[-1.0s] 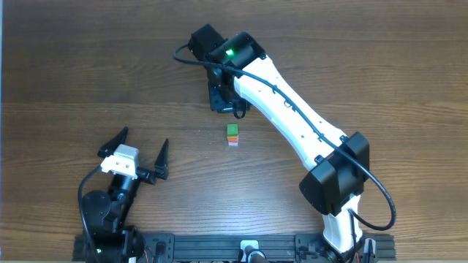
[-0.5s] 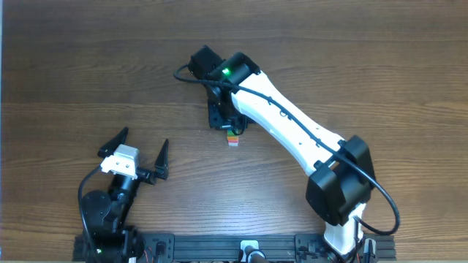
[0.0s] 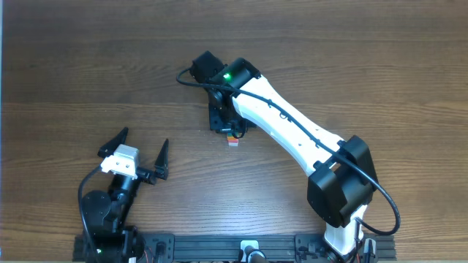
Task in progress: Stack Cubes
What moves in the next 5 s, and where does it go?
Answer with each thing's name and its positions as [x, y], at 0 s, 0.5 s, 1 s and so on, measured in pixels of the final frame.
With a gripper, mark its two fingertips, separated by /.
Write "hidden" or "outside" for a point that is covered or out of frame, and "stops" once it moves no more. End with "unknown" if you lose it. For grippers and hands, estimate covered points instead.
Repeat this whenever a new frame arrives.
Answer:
robot's right gripper: [227, 129]/[231, 129] [227, 130]/[232, 129] [227, 129]/[232, 129] [227, 128]/[234, 128] [215, 128]/[246, 127] [276, 65]/[313, 69] [374, 35]/[419, 42] [322, 92]/[366, 91] [342, 122]/[385, 128] [327, 130]/[368, 131] [324, 134]/[364, 135]

